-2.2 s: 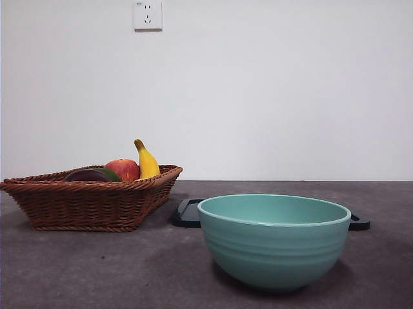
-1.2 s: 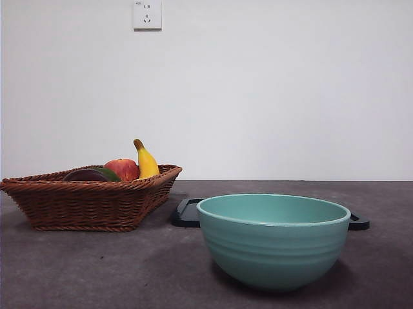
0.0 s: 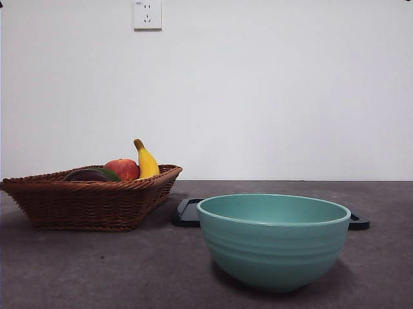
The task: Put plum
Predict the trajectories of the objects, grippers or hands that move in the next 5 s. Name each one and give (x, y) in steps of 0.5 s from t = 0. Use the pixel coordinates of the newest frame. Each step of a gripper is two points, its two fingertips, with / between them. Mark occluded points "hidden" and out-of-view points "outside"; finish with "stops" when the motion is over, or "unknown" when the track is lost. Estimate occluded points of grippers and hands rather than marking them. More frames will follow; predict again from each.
dark red plum: (86, 186) (86, 186) (86, 186) (86, 186) (86, 186) (85, 186) (109, 145) (189, 91) (261, 156) (278, 224) (281, 233)
left gripper: outside outside outside (37, 83)/(81, 62) (74, 150)/(107, 149) (77, 188)/(104, 190) (98, 147)/(122, 142) (174, 94)/(208, 72) (242, 157)/(284, 143) (257, 218)/(305, 226) (263, 195)/(311, 191)
right gripper: outside outside (388, 0)/(407, 16) (378, 0)/(409, 20) (378, 0)/(409, 20) outside outside outside outside outside outside

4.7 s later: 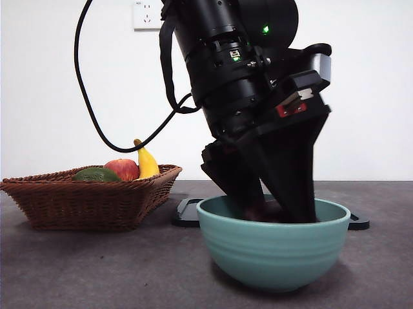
dark red plum: (281, 232) (281, 233) (281, 233) (281, 233) (281, 233) (281, 233) (281, 233) (281, 233) (280, 233) (284, 232) (277, 195)
teal ribbed bowl: (274, 241) (274, 241) (274, 241) (274, 241) (274, 241) (274, 241) (274, 241) (274, 241) (274, 241) (276, 240) (269, 201)
left gripper: (263, 227)/(310, 236) (261, 173)/(310, 162) (157, 40)/(193, 9) (66, 32)/(79, 0) (40, 54)/(47, 0) (36, 57)/(42, 0) (36, 57)/(42, 0) (36, 57)/(42, 0) (36, 57)/(42, 0) (38, 57)/(44, 0) (41, 56)/(46, 0)
right gripper: outside outside outside (377, 0)/(410, 22) (374, 0)/(408, 28) (361, 12)/(402, 59) (335, 106)/(373, 139) (312, 161)/(346, 182) (301, 204)/(334, 211) (304, 223)/(330, 221) (301, 188)/(314, 188)

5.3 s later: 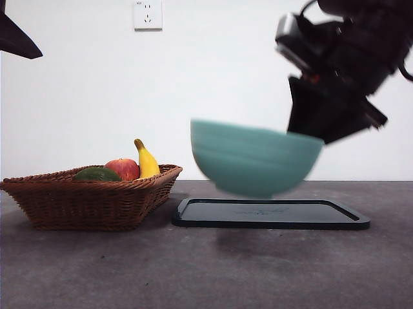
dark red plum: (263, 153) (259, 105) (258, 130) (261, 175) (261, 189) stops
teal ribbed bowl: (256, 158) (253, 111) (253, 135) (256, 180) (257, 194) stops
right gripper: (292, 145)/(303, 147) (284, 105)/(292, 107) (280, 128)/(287, 130) (282, 173)/(288, 174) (283, 187)/(289, 189) (280, 186)/(292, 190) (283, 146)/(299, 150) (302, 67)/(319, 74) (337, 23)/(355, 35) (367, 10)/(384, 20) (391, 1)/(406, 4)

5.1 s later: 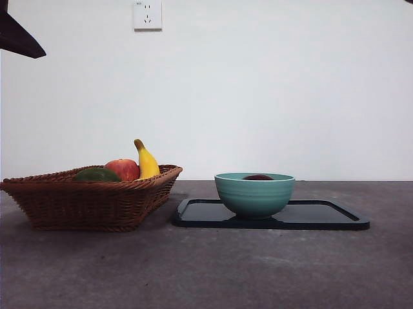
dark red plum: (259, 190) (259, 190) (259, 190) (259, 190) (259, 190) (258, 189) (258, 164) (222, 84) (163, 14) hidden hidden
left gripper: (45, 55)/(50, 0) (46, 55)/(52, 0) (99, 36)/(115, 0) (167, 61)/(201, 34) (221, 118)/(266, 98) (235, 175)/(280, 168) (240, 166)/(281, 163) (206, 85)/(242, 81) (147, 14)/(181, 10) outside outside

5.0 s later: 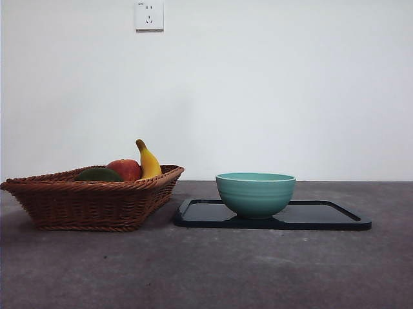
dark red plum: hidden (92, 83) (89, 154) (94, 182) (97, 186) stops
left gripper: outside (70, 79)/(117, 81) (69, 155)/(113, 152) (68, 183)/(119, 182) (47, 131)/(70, 111) (21, 63)/(9, 20) (16, 50)/(0, 3) stops
right gripper: outside outside outside outside outside outside outside outside (294, 101)/(323, 112) (280, 161)/(303, 168) (280, 183)/(290, 185)

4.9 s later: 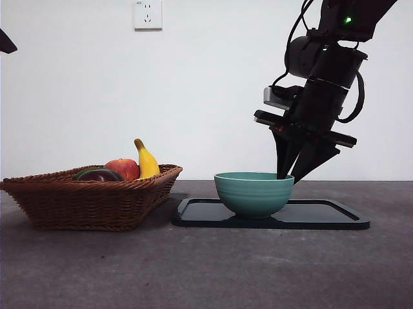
teal ribbed bowl: (254, 194) (257, 192) (271, 113) (265, 106) (265, 209) (277, 240) stops
left gripper: (15, 50)/(0, 3) (15, 50)/(0, 3) (15, 50)/(0, 3) (15, 50)/(0, 3) (15, 50)/(0, 3) (15, 50)/(0, 3) (15, 50)/(0, 3) (15, 50)/(0, 3) (18, 45)/(13, 4) (24, 31)/(37, 9) (28, 24)/(34, 17)
right gripper: (279, 183)/(290, 185) (284, 182)/(289, 183) (302, 101)/(308, 102) (299, 87)/(309, 89) (298, 181)/(308, 182) (307, 212)/(321, 213) (308, 138)/(332, 144) (343, 42)/(366, 54) (381, 0)/(400, 12) (385, 0)/(398, 8) outside

